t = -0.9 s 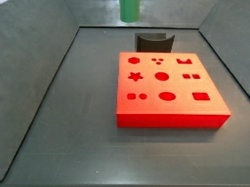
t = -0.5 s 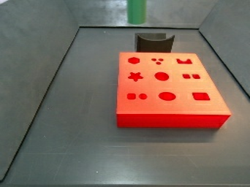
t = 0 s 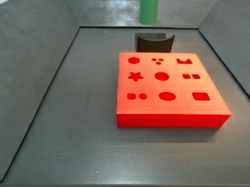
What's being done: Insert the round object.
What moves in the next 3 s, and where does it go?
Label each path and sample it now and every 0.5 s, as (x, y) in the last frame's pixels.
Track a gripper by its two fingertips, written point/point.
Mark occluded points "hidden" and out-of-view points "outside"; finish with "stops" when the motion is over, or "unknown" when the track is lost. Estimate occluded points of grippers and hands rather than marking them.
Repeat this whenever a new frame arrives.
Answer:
green cylinder: (149, 2) (161, 11) (171, 21) (173, 29) (168, 48) (168, 61) (166, 71)
gripper: outside outside (180, 9)/(161, 11) (184, 21)/(166, 23) (176, 44)/(159, 45) (176, 55)/(160, 56) (172, 69)/(157, 70)

